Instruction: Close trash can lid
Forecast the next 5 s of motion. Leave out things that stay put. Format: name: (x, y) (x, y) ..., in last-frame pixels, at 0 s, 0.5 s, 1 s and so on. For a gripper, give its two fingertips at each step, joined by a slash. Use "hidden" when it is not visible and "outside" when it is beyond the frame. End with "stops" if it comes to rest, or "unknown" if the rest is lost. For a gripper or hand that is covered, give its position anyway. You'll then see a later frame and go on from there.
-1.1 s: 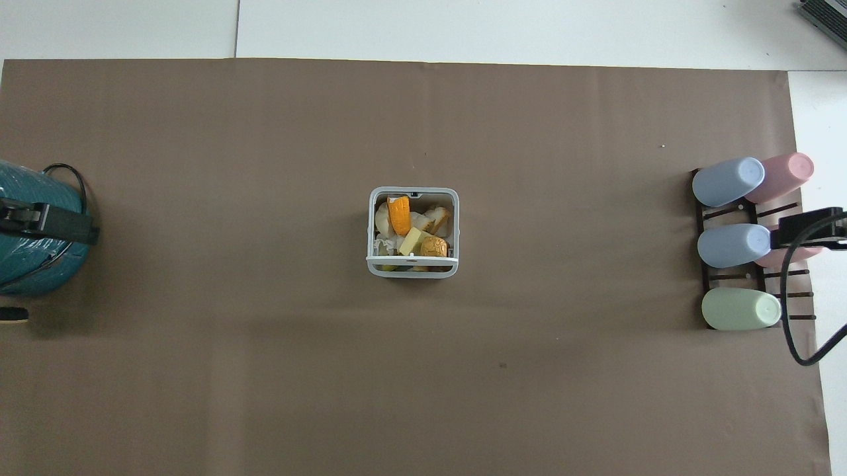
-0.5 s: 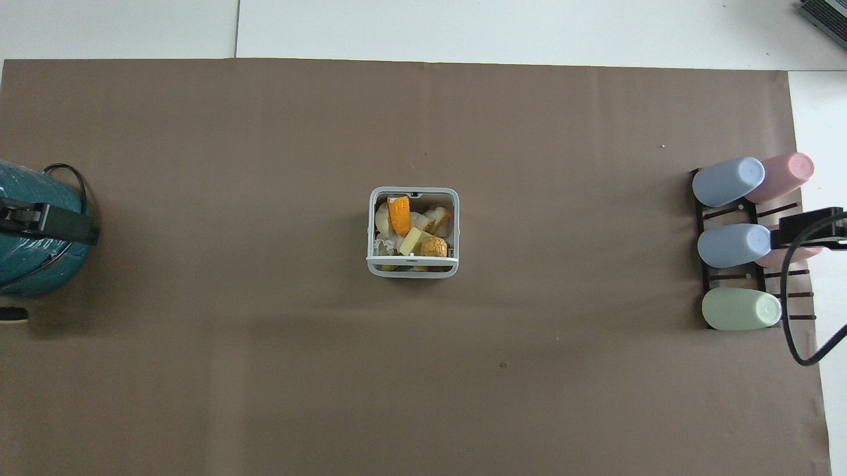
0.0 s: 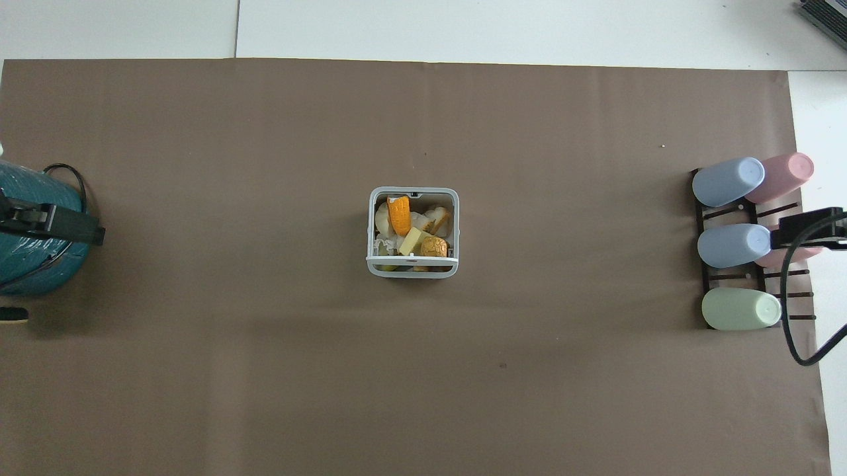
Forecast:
white trash can lid: (413, 262) (413, 262) (413, 262) (413, 262) (413, 258) (413, 243) (413, 231) stops
robot's left gripper: (95, 234)/(20, 226) (189, 231)/(142, 219) (273, 253)/(267, 251) (367, 274)/(366, 274) (406, 251)/(405, 251) (409, 228)/(409, 228) (410, 219)/(410, 218) (415, 214)/(415, 214) (414, 217)/(412, 216) (372, 225)/(364, 223) (250, 219)/(208, 211)

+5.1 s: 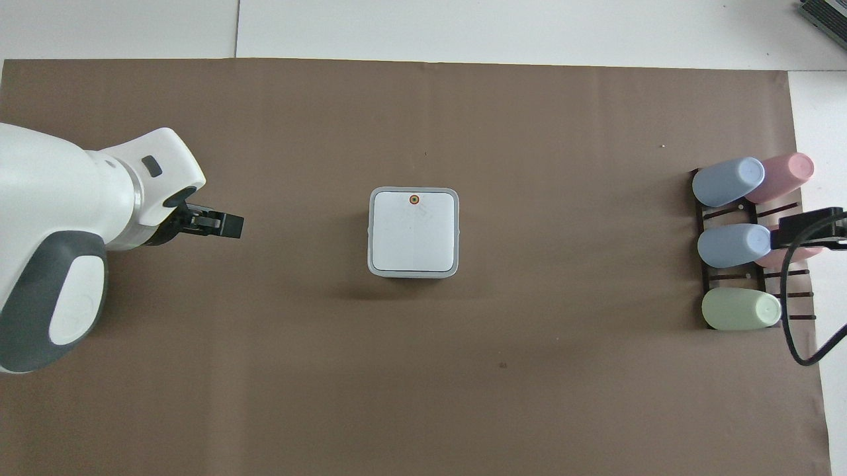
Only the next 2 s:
robot's left gripper: (222, 224)/(166, 216) (146, 222)/(78, 217) (78, 214)/(2, 211) (72, 214)/outside (81, 226)/(4, 220)

